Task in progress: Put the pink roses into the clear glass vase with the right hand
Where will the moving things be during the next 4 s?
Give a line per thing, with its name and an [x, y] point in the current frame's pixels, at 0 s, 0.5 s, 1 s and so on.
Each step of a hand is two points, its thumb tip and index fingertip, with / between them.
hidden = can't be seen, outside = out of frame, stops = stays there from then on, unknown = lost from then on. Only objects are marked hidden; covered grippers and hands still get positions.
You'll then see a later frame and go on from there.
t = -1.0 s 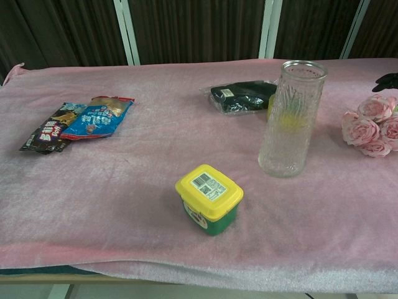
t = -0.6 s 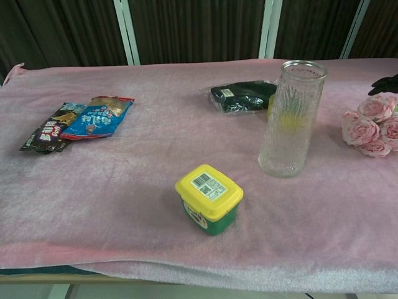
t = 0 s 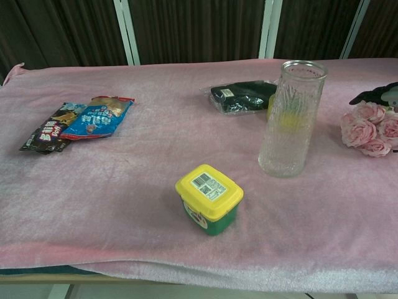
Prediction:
pink rose bouquet: [374, 129] [384, 131] [389, 57] [386, 27] [368, 14] [352, 15] [351, 19] [336, 36] [308, 44]
right black robot hand: [393, 151]/[349, 103] [397, 146]/[382, 108] outside outside outside outside outside [328, 12]/[334, 2] [333, 26]/[333, 10]

